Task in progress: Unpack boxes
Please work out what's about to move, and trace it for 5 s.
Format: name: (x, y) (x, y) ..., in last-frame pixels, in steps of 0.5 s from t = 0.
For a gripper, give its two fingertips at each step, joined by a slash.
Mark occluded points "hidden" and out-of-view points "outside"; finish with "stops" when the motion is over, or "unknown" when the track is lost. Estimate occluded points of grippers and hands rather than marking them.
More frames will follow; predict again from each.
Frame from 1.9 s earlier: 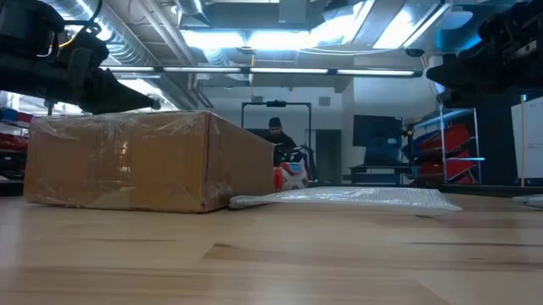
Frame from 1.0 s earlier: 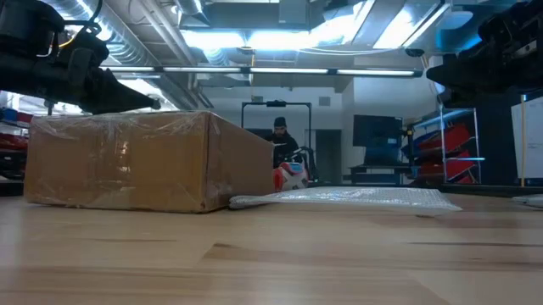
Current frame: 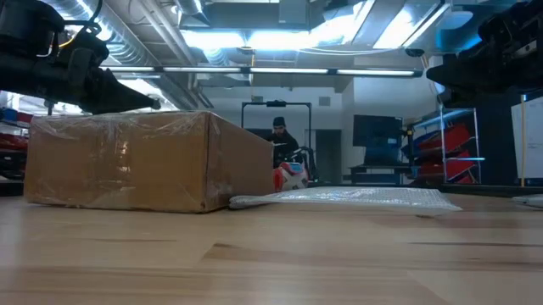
left gripper: (160, 105)/(155, 102) (160, 105)/(155, 102) (160, 105)/(155, 102) (159, 104)/(155, 102) (157, 96)/(155, 93) (128, 53)/(116, 22) (179, 36)/(208, 8) (281, 92)/(294, 78) (327, 164)/(331, 158) (313, 193)/(324, 189) (315, 208)/(326, 201)
right gripper: (427, 72)/(428, 76) (422, 76)/(422, 80) (417, 80)/(417, 83) (417, 80)/(417, 84) (417, 80)/(417, 84) (417, 68)/(416, 78) (417, 61)/(416, 80) (417, 59)/(416, 80) (417, 58)/(416, 79) (417, 59)/(416, 80) (417, 63)/(416, 83)

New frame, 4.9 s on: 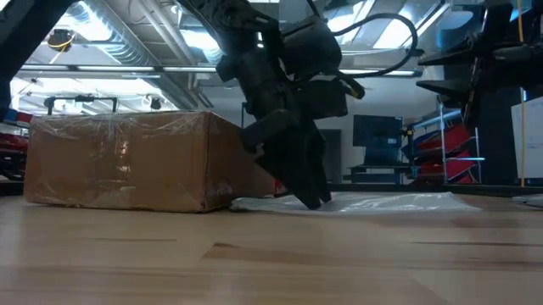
white bubble mailer: (353, 202) (348, 201) (344, 201) (341, 201) (342, 201) (346, 200) (350, 199) (346, 198) (349, 172) (349, 149) (338, 141)
left gripper: (315, 208)/(327, 202) (314, 207)/(320, 200) (310, 206)/(316, 197) (301, 205)/(319, 193) (317, 210)/(331, 192) (335, 213)/(342, 193) (340, 211)/(344, 197) (338, 209)/(339, 202) (342, 156)/(344, 150) (339, 111)/(342, 107) (311, 103)/(314, 100)
right gripper: (417, 63)/(416, 83) (417, 63)/(416, 84) (417, 64)/(416, 85) (417, 66)/(416, 87) (417, 68)/(416, 88) (417, 69)/(416, 89) (417, 69)/(416, 89) (418, 66)/(416, 86) (420, 54)/(417, 74) (421, 43)/(417, 62) (422, 38)/(417, 58)

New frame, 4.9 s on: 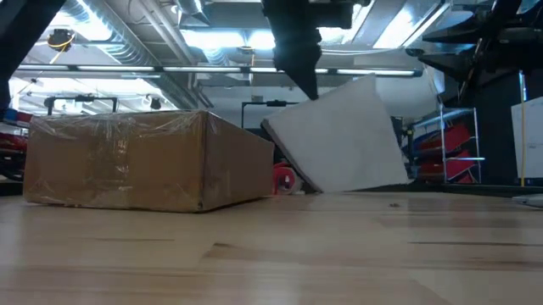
taped cardboard box: (151, 161) (151, 161) (151, 161) (151, 161) (151, 161) (151, 161) (151, 161) (151, 161) (151, 161) (151, 161) (163, 160)
white bubble mailer: (338, 140) (337, 146) (337, 153) (337, 161) (337, 172) (338, 184) stops
left gripper: (314, 100)/(316, 97) (300, 115)/(303, 111) (285, 130)/(289, 125) (270, 140)/(274, 135) (251, 135)/(255, 130) (232, 129)/(236, 125) (217, 94)/(225, 88) (202, 65)/(210, 52) (172, 89)/(185, 73) (106, 121)/(127, 114) (98, 132)/(123, 119)
right gripper: (422, 37)/(417, 58) (421, 40)/(417, 60) (420, 43)/(417, 62) (420, 44)/(417, 64) (422, 41)/(416, 64) (424, 37)/(416, 64) (406, 38)/(400, 71) (376, 35)/(371, 66) (323, 46)/(326, 78) (290, 88)/(312, 114) (303, 100)/(325, 123)

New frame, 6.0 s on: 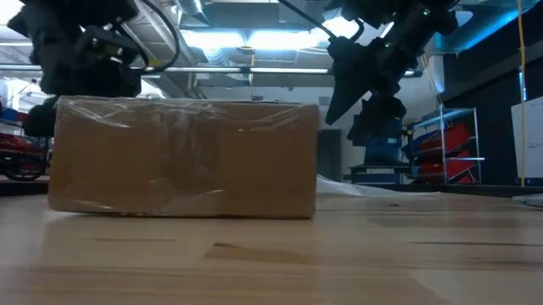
taped cardboard box: (186, 158) (254, 157) (288, 158) (301, 161) (301, 161) (301, 161) (301, 161) (297, 161) (290, 161) stops
white bubble mailer: (339, 186) (341, 186) (349, 186) (367, 186) stops
left gripper: (81, 152)/(115, 131) (131, 164)/(154, 126) (214, 129)/(228, 87) (250, 72)/(249, 43) (208, 127)/(214, 117) (178, 159)/(185, 151) (176, 174)/(182, 165) (164, 173)/(173, 164) (136, 165)/(146, 150) (131, 125)/(143, 103) (170, 59)/(181, 33)
right gripper: (328, 124)/(350, 142) (318, 118)/(346, 135) (316, 95)/(335, 117) (336, 56)/(335, 81) (401, 118)/(406, 114) (425, 132)/(430, 128) (425, 154)/(432, 150) (412, 155)/(419, 154) (398, 146)/(406, 146) (427, 141)/(438, 141) (503, 127)/(515, 132)

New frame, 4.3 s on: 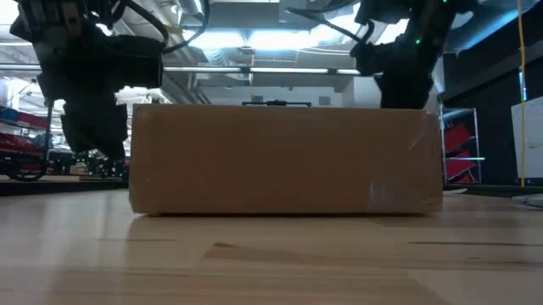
grey utility knife: (536, 201) (536, 201) (536, 201) (536, 201) (536, 201) (536, 198) (533, 186) (486, 70) (407, 34) (354, 37) (326, 47)
left gripper: (119, 159)/(126, 138) (148, 75)/(170, 51) (202, 36)/(197, 7) (216, 17)/(205, 0) (221, 25)/(214, 1) (228, 35)/(226, 9) (236, 48)/(238, 25) (248, 43)/(254, 13) (266, 46)/(272, 2) (278, 52)/(284, 3) (275, 65)/(284, 17)
right gripper: (390, 144)/(399, 144) (482, 136)/(496, 136) (535, 114)/(541, 127) (541, 178)/(541, 174) (541, 196)/(541, 194) (541, 195)/(541, 194) (541, 180)/(541, 181) (464, 67)/(471, 64) (386, 33)/(393, 31) (337, 39)/(344, 37) (312, 49)/(318, 46)

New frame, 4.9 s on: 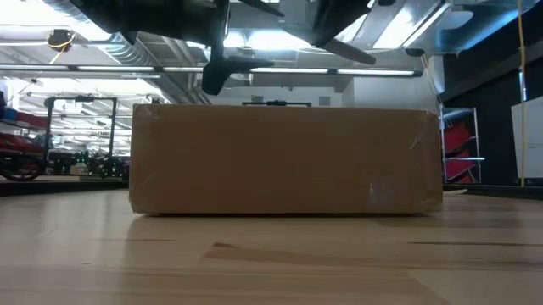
grey utility knife: (330, 45) (312, 53) (302, 60) (295, 64) (295, 64) (294, 64) (292, 64) (287, 64) (285, 64) (284, 76) (299, 50)
left gripper: (275, 64)/(284, 16) (273, 69)/(284, 22) (271, 74)/(284, 28) (270, 78)/(282, 36) (270, 76)/(279, 44) (272, 71)/(277, 45) (274, 65)/(276, 47) (274, 64)/(276, 48) (273, 65)/(275, 54) (273, 76)/(275, 65) (282, 50)/(284, 39)
right gripper: (315, 47)/(322, 45) (299, 56)/(305, 53) (287, 62)/(293, 58) (280, 65)/(286, 62) (280, 65)/(286, 62) (279, 66)/(285, 62) (278, 66)/(284, 63) (272, 65)/(278, 62) (269, 66)/(275, 63) (272, 61)/(277, 57) (277, 50)/(286, 44)

